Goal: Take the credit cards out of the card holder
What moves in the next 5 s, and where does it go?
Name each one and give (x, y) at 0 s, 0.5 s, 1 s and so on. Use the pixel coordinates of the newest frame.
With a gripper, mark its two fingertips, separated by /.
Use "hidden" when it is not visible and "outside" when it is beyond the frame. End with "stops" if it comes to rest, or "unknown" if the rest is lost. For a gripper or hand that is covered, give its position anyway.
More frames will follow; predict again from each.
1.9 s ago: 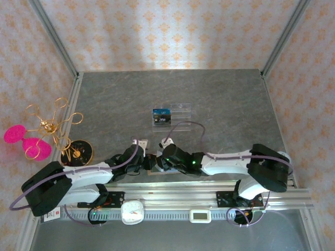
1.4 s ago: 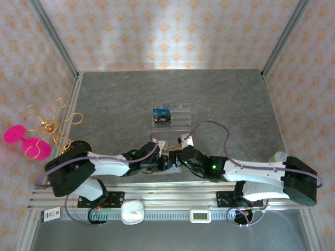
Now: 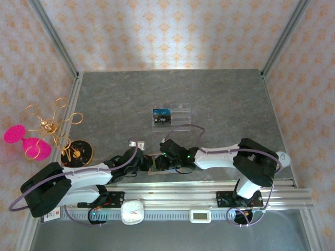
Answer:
black credit card: (158, 163) (159, 162) (162, 162) (164, 161) (165, 161) (166, 161) (167, 161) (172, 155) (168, 126) (165, 110) (164, 113)
robot's left gripper: (150, 159)/(152, 159) (151, 159)/(152, 159) (154, 158)/(156, 158) (155, 160)/(156, 160) (157, 159)/(157, 159) (162, 156)/(162, 156) (163, 158)/(163, 158) (162, 158)/(163, 158) (146, 133)/(161, 135) (138, 130)/(154, 133) (132, 126)/(150, 129)
robot's right gripper: (157, 164)/(161, 163) (161, 161)/(165, 161) (164, 156)/(167, 156) (165, 159)/(168, 158) (169, 159)/(169, 159) (171, 159)/(171, 159) (169, 159)/(171, 159) (175, 153)/(175, 153) (170, 119)/(170, 119) (164, 109)/(164, 109) (162, 116)/(162, 116)

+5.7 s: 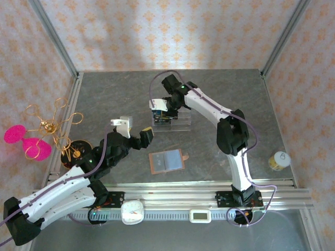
robot's left gripper: (132, 125)/(150, 128) (132, 125)/(150, 128) (135, 126)/(152, 129) (136, 131)/(150, 132) (135, 135)/(147, 134) (134, 137)/(146, 136) (135, 140)/(147, 138) (136, 140)/(147, 139) (144, 147)/(149, 147) (135, 147)/(145, 146) (139, 146)/(148, 145)
robot's right gripper: (163, 116)/(163, 116) (162, 116)/(162, 116) (157, 118)/(158, 113) (153, 135)/(157, 131) (150, 163)/(155, 160) (155, 160)/(155, 160) (154, 161)/(159, 158) (159, 161)/(159, 161) (160, 159)/(163, 158) (152, 163)/(159, 160) (158, 161)/(158, 161)

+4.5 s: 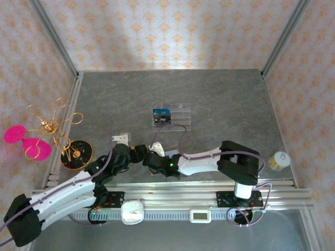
robot's left gripper: (135, 147)/(145, 146) (140, 146)/(148, 145) (155, 152)/(155, 152) (163, 161)/(164, 161) (168, 160)/(173, 161) (149, 156)/(151, 156) (151, 162)/(151, 162) (152, 164)/(152, 164) (153, 163)/(153, 163) (156, 159)/(156, 159) (159, 160)/(159, 160)
robot's right gripper: (152, 163)/(159, 160) (159, 161)/(159, 161) (160, 158)/(160, 158) (165, 153)/(170, 153) (181, 151)/(186, 151) (162, 154)/(165, 153) (160, 162)/(163, 162) (163, 161)/(165, 161) (165, 161)/(165, 161) (169, 162)/(169, 162) (167, 161)/(169, 162)

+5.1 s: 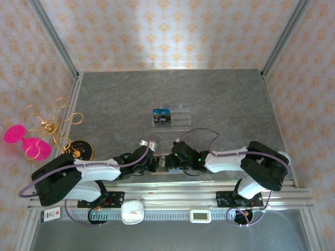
black credit card: (164, 164) (166, 163) (169, 163) (171, 163) (169, 138) (166, 113) (162, 114) (162, 116) stops
robot's left gripper: (159, 160)/(159, 160) (159, 161)/(159, 161) (160, 162)/(160, 162) (160, 161)/(160, 161) (155, 140)/(165, 142) (142, 132)/(158, 135) (134, 125)/(151, 129) (133, 124)/(151, 128) (131, 123)/(150, 127) (131, 123)/(150, 127) (134, 121)/(152, 125)
robot's right gripper: (166, 162)/(169, 162) (166, 160)/(169, 161) (165, 161)/(168, 161) (174, 160)/(174, 160) (176, 127)/(176, 127) (167, 114)/(167, 114) (161, 113)/(161, 113) (160, 114)/(160, 114) (162, 115)/(162, 115) (162, 119)/(162, 116) (156, 117)/(159, 107)

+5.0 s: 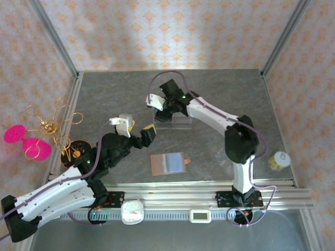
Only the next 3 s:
robot's left gripper: (134, 121)/(153, 125) (125, 112)/(144, 111) (98, 113)/(117, 109) (95, 118)/(113, 115) (91, 119)/(110, 114) stops
robot's right gripper: (156, 116)/(159, 107) (166, 106)/(183, 100) (203, 99)/(221, 104) (228, 108)/(247, 116) (248, 117)/(266, 129) (232, 117)/(249, 123) (233, 114)/(250, 121)

